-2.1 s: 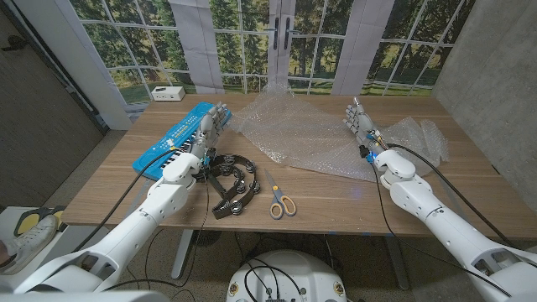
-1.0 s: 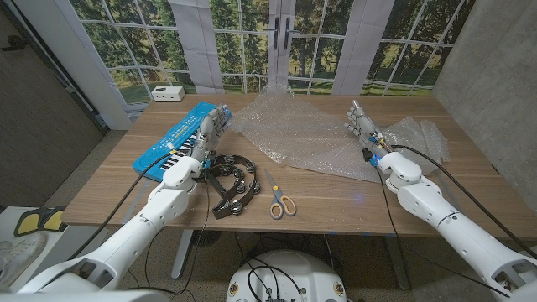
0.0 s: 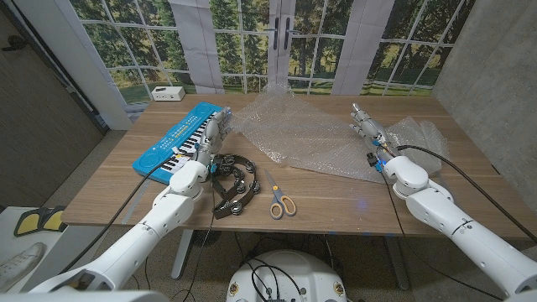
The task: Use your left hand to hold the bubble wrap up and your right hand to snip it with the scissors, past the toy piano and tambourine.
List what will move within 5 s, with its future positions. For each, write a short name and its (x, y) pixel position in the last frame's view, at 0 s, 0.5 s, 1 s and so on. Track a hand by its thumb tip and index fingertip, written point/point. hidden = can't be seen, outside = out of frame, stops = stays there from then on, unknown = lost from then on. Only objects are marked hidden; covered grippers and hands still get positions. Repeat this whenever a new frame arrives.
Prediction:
right robot hand: (354, 104)/(352, 114) (353, 106)/(355, 115) (350, 108)/(355, 114) (347, 108)/(353, 112) (345, 108)/(351, 111) (342, 109)/(348, 111) (339, 110)/(345, 112) (336, 113)/(341, 114) (333, 115)/(338, 114) (330, 116)/(336, 115) (327, 117)/(333, 115)

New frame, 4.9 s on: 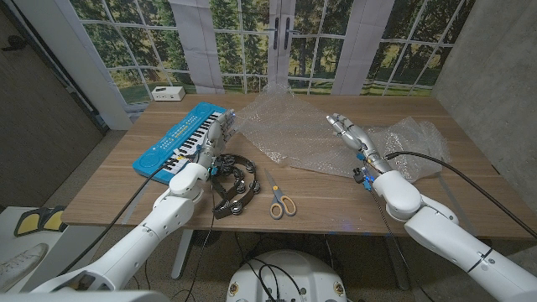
right robot hand: (327, 117)/(333, 115) (324, 119)/(331, 117) (321, 122)/(328, 118) (319, 122)/(324, 120) (317, 122)/(322, 119) (315, 124)/(320, 122) (314, 128)/(320, 125) (314, 131)/(322, 127) (311, 134)/(322, 128) (307, 137)/(321, 129) (302, 138)/(319, 129)

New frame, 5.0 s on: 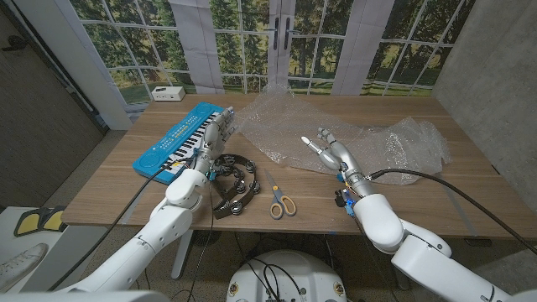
left robot hand: (227, 109)/(232, 107) (224, 108)/(230, 106) (221, 109)/(227, 107) (218, 110)/(224, 108) (216, 111)/(223, 109) (217, 111)/(224, 110) (217, 113)/(224, 111) stops
right robot hand: (302, 138)/(319, 129) (297, 140)/(316, 130) (295, 142)/(314, 132) (293, 143)/(313, 132) (290, 145)/(310, 132) (287, 149)/(311, 131) (282, 152)/(310, 131) (277, 155)/(306, 133) (274, 159)/(302, 136) (271, 163)/(299, 139) (268, 167)/(296, 143)

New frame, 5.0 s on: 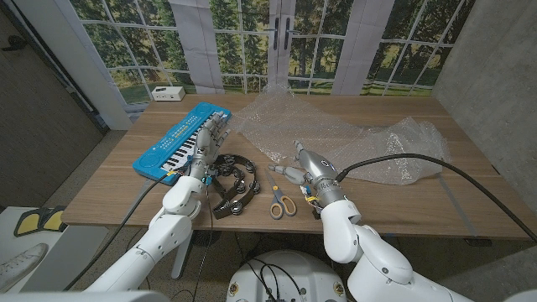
right robot hand: (268, 167)/(296, 143) (268, 169)/(294, 143) (267, 170)/(294, 144) (267, 171)/(292, 146) (267, 172)/(291, 147) (266, 172)/(290, 146) (265, 174)/(288, 148) (265, 176)/(288, 150) (266, 178)/(287, 152) (266, 180)/(287, 155) (266, 182)/(287, 156)

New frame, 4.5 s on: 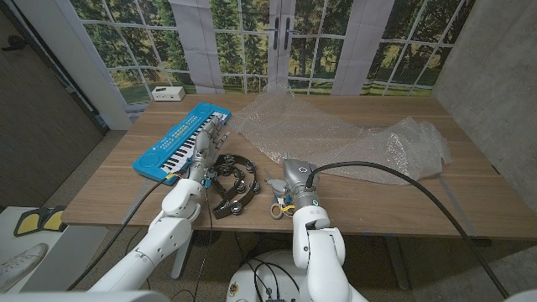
right robot hand: (266, 180)/(287, 155) (266, 182)/(287, 156) (267, 183)/(288, 158) (267, 184)/(288, 159) (267, 186)/(289, 161) (268, 187)/(288, 161) (268, 189)/(287, 163) (269, 190)/(286, 164) (270, 191)/(285, 166) stops

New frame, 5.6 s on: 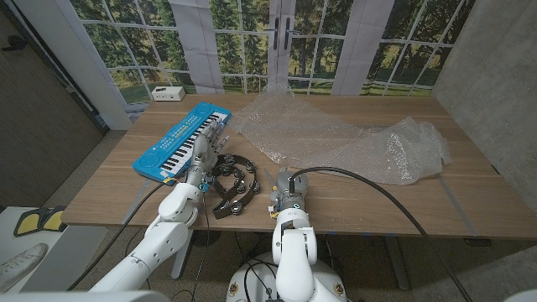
grey and orange scissors: (279, 196) (279, 195) (279, 195) (279, 194) (279, 194) (280, 190) (287, 179) (293, 170) (297, 163) (300, 155) (303, 151)
right robot hand: (272, 195)/(284, 169) (273, 195)/(283, 169) (274, 196)/(281, 169) (274, 197)/(279, 169) (273, 198)/(278, 169) (276, 195)/(281, 165) (283, 186)/(290, 156) (289, 178)/(298, 149) (292, 171)/(302, 141) (297, 163)/(308, 134) (300, 159)/(311, 130)

